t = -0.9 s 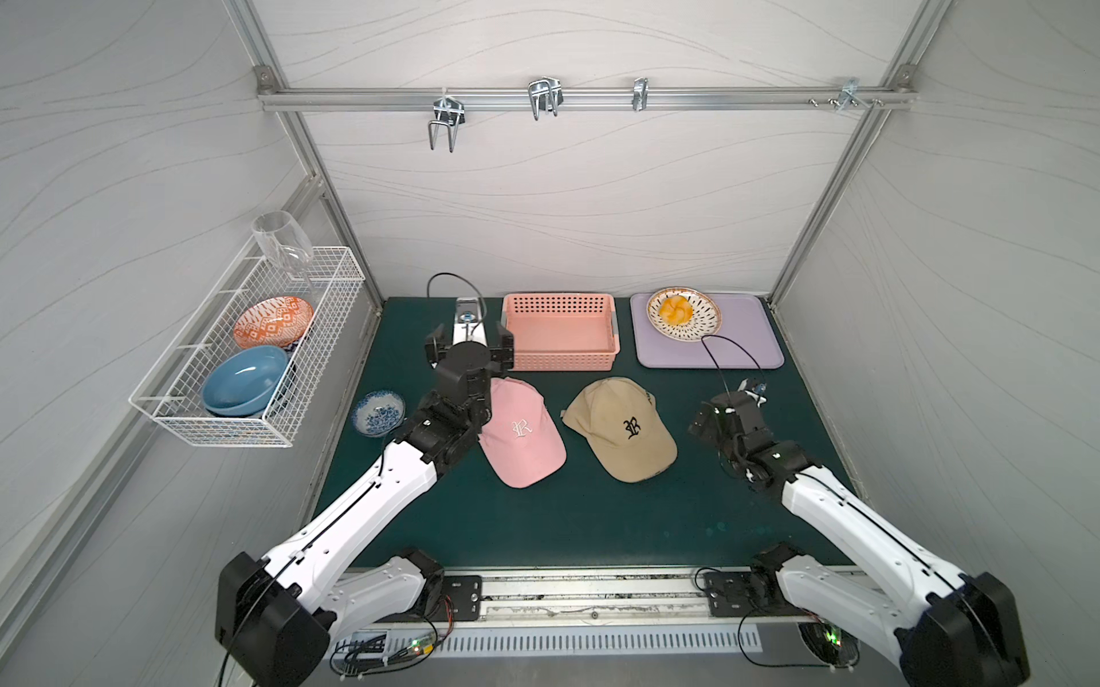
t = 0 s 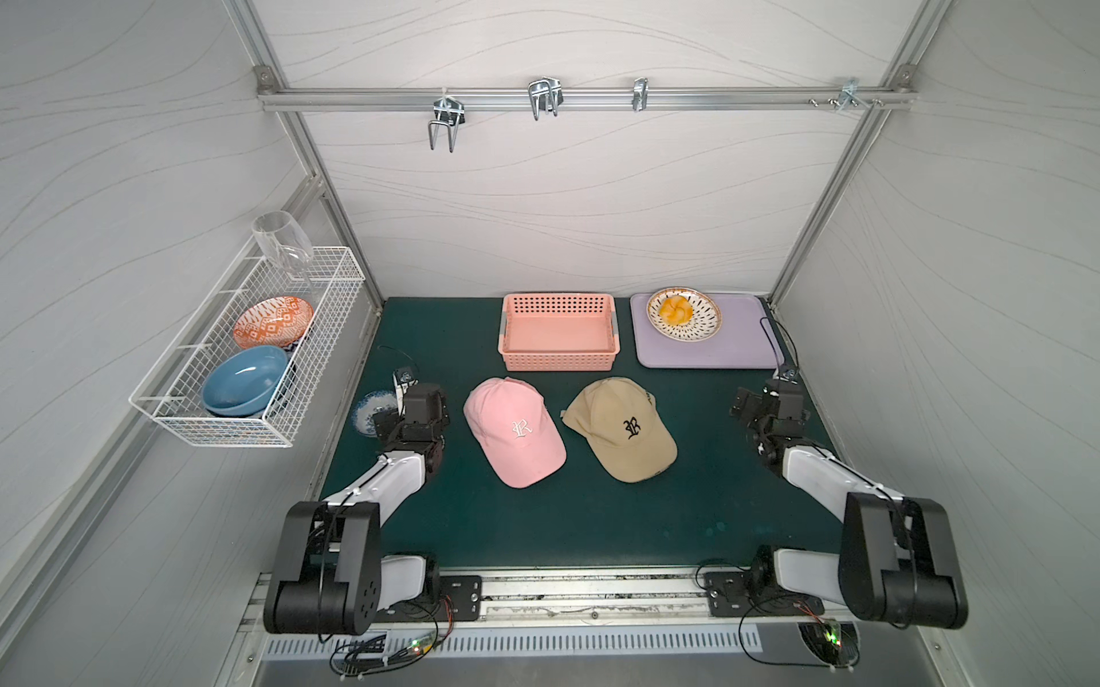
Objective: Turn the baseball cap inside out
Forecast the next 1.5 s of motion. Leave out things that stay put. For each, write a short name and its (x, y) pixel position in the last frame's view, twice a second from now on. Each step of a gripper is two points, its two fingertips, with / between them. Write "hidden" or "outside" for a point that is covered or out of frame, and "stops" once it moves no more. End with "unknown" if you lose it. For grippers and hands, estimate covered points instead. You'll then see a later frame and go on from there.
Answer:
left gripper: (378, 421)/(402, 407) (454, 400)/(459, 419) (461, 405)/(466, 426) (461, 395)/(466, 416)
right gripper: (734, 412)/(741, 390) (720, 409)/(724, 390) (708, 414)/(712, 393) (713, 405)/(715, 385)

